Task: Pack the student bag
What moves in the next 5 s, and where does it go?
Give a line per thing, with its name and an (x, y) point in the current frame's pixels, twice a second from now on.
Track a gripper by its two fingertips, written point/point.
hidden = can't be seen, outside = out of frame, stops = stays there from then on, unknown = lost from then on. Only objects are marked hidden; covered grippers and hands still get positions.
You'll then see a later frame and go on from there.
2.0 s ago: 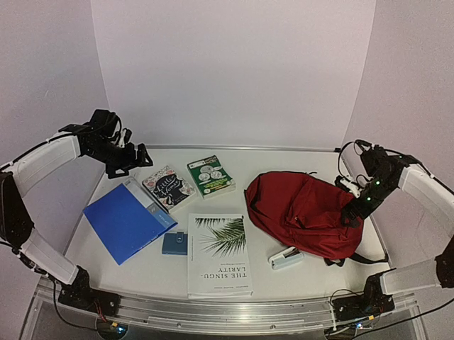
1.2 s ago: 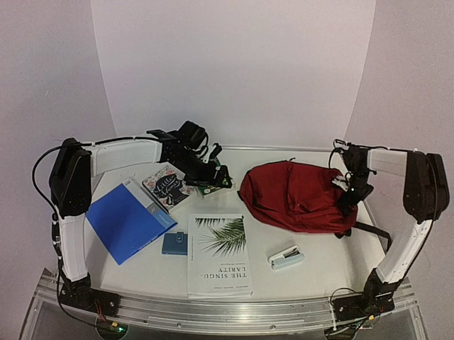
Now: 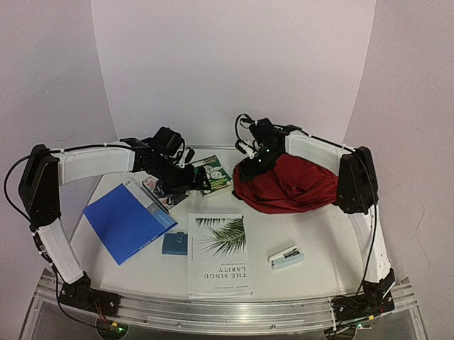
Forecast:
red backpack: (287, 181) (288, 191) (298, 198) (304, 198) (303, 200) (302, 202) (299, 205) (298, 210) (298, 213) stops
left gripper: (190, 190)/(211, 188) (190, 190)/(211, 188) (195, 191)/(215, 190) (199, 192)/(219, 191) (203, 192)/(222, 190) (207, 192)/(225, 189) (221, 190)/(234, 187) (234, 190)/(240, 187) (241, 191)/(243, 188) (242, 194)/(243, 189) (243, 196)/(244, 191)
right gripper: (238, 171)/(246, 181) (260, 193)/(263, 195) (286, 203)/(291, 205) (277, 186)/(290, 191) (270, 192)/(278, 195) (264, 195)/(268, 198) (266, 194)/(269, 196) (268, 199)/(271, 200) (270, 202)/(272, 203) stops

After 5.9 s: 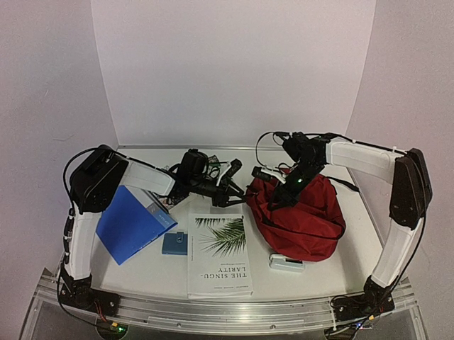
red backpack: (298, 217) (298, 218) (298, 218) (297, 218) (294, 217) (293, 217) (291, 215) (295, 211) (300, 207) stops
left gripper: (245, 201)/(245, 193) (254, 196)/(255, 194) (252, 201)/(253, 197) (248, 203)/(248, 199) (243, 204)/(244, 202) (242, 207)/(242, 205) (242, 212)/(242, 209) (245, 211)/(246, 209) (249, 214)/(249, 211) stops
right gripper: (270, 208)/(273, 209) (271, 210)/(274, 211) (271, 210)/(274, 212) (270, 209)/(273, 210) (264, 195)/(272, 196) (254, 193)/(263, 196) (253, 194)/(258, 196) (262, 187)/(267, 189) (267, 170)/(280, 175) (254, 173)/(270, 175) (250, 189)/(260, 192)

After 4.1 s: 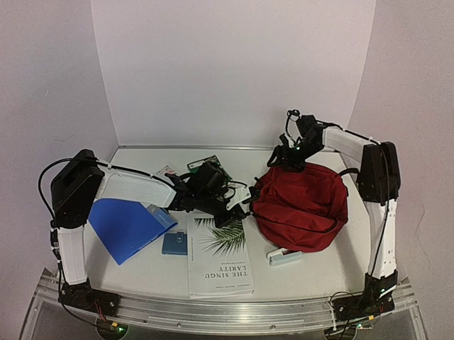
red backpack: (301, 205) (300, 205) (300, 205) (298, 203) (297, 201) (298, 199) (297, 198) (295, 197) (292, 197) (290, 191) (289, 187)
right gripper: (268, 165)/(284, 170) (248, 176)/(265, 176) (250, 193)/(258, 198) (252, 187)/(258, 191) (255, 182)/(259, 184) (252, 180)/(259, 182) (244, 178)/(256, 179) (242, 180)/(254, 181) (249, 188)/(254, 189) (255, 161)/(259, 163) (269, 151)/(273, 154)

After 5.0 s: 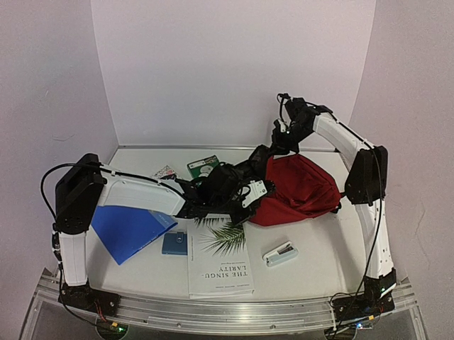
red backpack: (289, 187) (285, 194) (284, 194) (283, 193) (282, 189) (282, 182) stops
left gripper: (258, 211)/(258, 209) (252, 222)/(254, 219) (257, 231)/(260, 223) (239, 213)/(245, 206) (233, 205)/(240, 200) (235, 205)/(241, 202) (236, 205)/(243, 201) (237, 204)/(244, 200) (244, 198)/(251, 193) (256, 200)/(262, 196) (262, 208)/(265, 204)
right gripper: (270, 151)/(274, 153) (268, 163)/(282, 169) (281, 190)/(296, 192) (296, 208)/(305, 211) (307, 206)/(314, 209) (315, 189)/(324, 193) (303, 203)/(310, 206) (285, 207)/(291, 212) (282, 209)/(286, 213) (285, 207)/(288, 212) (288, 205)/(290, 210)

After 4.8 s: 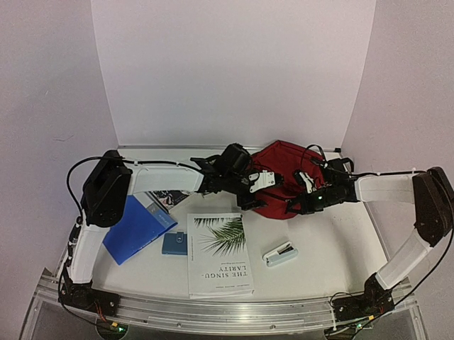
red backpack: (283, 180) (284, 182) (285, 186) (285, 187) (285, 188) (285, 189) (284, 191) (284, 192) (284, 193) (283, 188) (296, 187)
left gripper: (265, 206)/(268, 201) (258, 210)/(260, 208) (253, 212)/(255, 210) (244, 204)/(250, 199) (236, 196)/(245, 188) (225, 190)/(237, 180) (207, 191)/(219, 180) (188, 192)/(201, 180) (186, 193)/(199, 180) (191, 199)/(204, 186) (211, 213)/(224, 201)
right gripper: (287, 205)/(289, 211) (290, 206)/(292, 209) (311, 205)/(314, 208) (306, 195)/(313, 198) (301, 185)/(313, 188) (292, 179)/(307, 182) (270, 187)/(280, 190) (248, 194)/(254, 198) (256, 188)/(260, 191) (281, 161)/(284, 163) (307, 163)/(310, 165)

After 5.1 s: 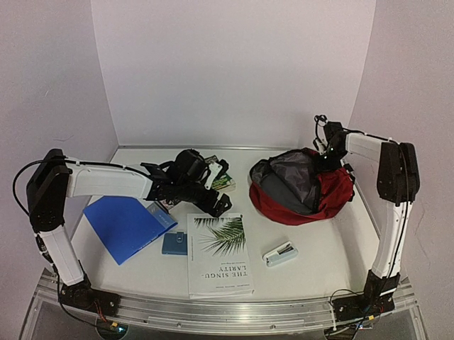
red backpack: (301, 187) (301, 187) (301, 187) (301, 188) (294, 193) (293, 197) (291, 198) stops
white book with palm leaf cover: (219, 255) (219, 255) (219, 255) (219, 255) (212, 261) (211, 263) (211, 263) (211, 263) (211, 263) (211, 263) (215, 261)
left gripper: (217, 217)/(231, 205) (214, 213)/(228, 202) (253, 183)/(267, 171) (259, 208)/(263, 205) (243, 219)/(246, 216) (238, 220)/(241, 217) (223, 209)/(230, 203) (207, 195)/(219, 186) (162, 227)/(171, 225) (158, 233)/(169, 225) (169, 238)/(178, 230)
right gripper: (314, 167)/(317, 169) (311, 167)/(315, 169) (309, 165)/(312, 167) (310, 161)/(313, 163) (313, 160)/(316, 162) (313, 179)/(318, 182) (284, 175)/(291, 178) (250, 169)/(261, 172) (232, 192)/(246, 193) (237, 200)/(250, 200) (240, 195)/(253, 196)

